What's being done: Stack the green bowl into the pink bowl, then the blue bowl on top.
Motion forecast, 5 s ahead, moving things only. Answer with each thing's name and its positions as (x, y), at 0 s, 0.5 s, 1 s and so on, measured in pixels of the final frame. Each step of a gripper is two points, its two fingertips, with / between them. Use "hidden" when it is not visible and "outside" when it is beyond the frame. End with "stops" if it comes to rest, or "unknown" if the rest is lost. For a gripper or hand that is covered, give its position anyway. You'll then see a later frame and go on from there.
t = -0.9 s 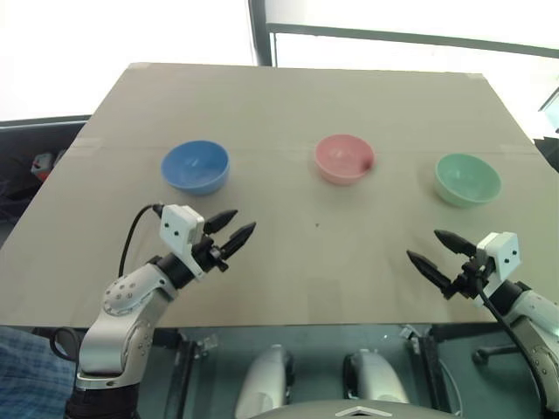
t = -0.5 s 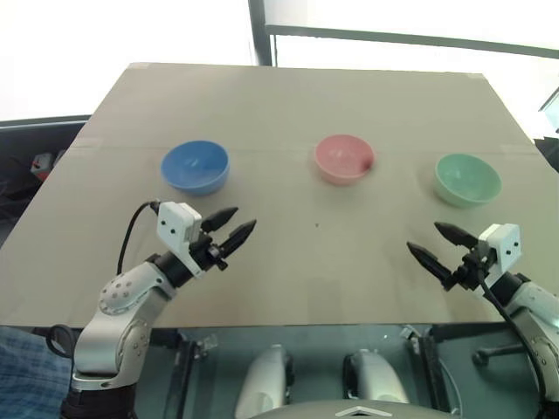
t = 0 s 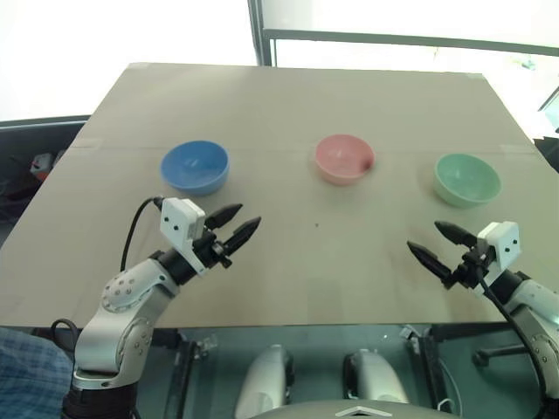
pink bowl: (344, 159) (341, 159) (338, 158) (335, 162) (330, 183) (324, 204) (318, 214) stops
green bowl: (467, 180) (464, 178) (461, 177) (459, 176) (459, 176) (459, 176) (459, 176) (462, 177) (463, 177) (468, 178) (451, 172)
left gripper: (243, 204)/(261, 216) (230, 206)/(248, 217) (217, 207)/(235, 218) (208, 209)/(227, 220) (215, 205)/(232, 218) (221, 200)/(237, 215) (232, 198)/(247, 214) (245, 195)/(259, 210) (263, 189)/(275, 206) (269, 188)/(280, 206) (265, 196)/(275, 214)
right gripper: (434, 222)/(407, 241) (396, 203)/(374, 223) (358, 183)/(340, 206) (333, 178)/(322, 200) (328, 202)/(319, 220) (323, 225)/(316, 240) (315, 220)/(312, 258) (373, 170)/(355, 206) (436, 182)/(416, 204) (448, 193)/(438, 205) (428, 189)/(419, 195)

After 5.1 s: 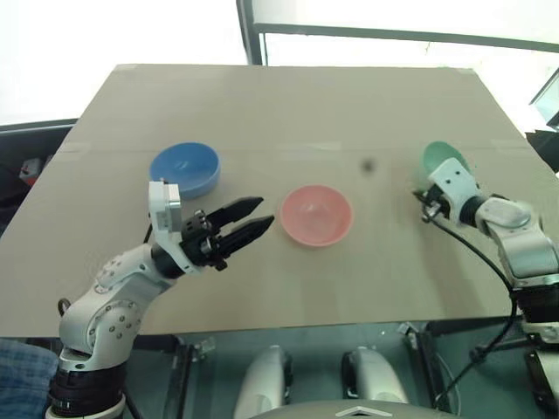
green bowl: (446, 170) (375, 150) (332, 180) (322, 212) stops
blue bowl: (185, 169) (187, 169) (186, 169) (188, 167) (190, 164) (190, 163) (187, 163) (183, 162) (245, 166) (350, 171) (343, 199)
left gripper: (264, 198)/(274, 216) (223, 207)/(235, 222) (209, 219)/(222, 235) (210, 212)/(223, 228) (208, 196)/(224, 211) (210, 187)/(225, 202) (206, 181)/(219, 193) (202, 176)/(213, 184) (256, 184)/(265, 192) (347, 198)/(352, 208) (341, 220)/(342, 232)
right gripper: (423, 188)/(413, 192) (364, 176)/(353, 182) (326, 186)/(314, 208) (333, 185)/(324, 220) (390, 179)/(378, 211) (414, 181)/(401, 211) (416, 183)/(402, 214) stops

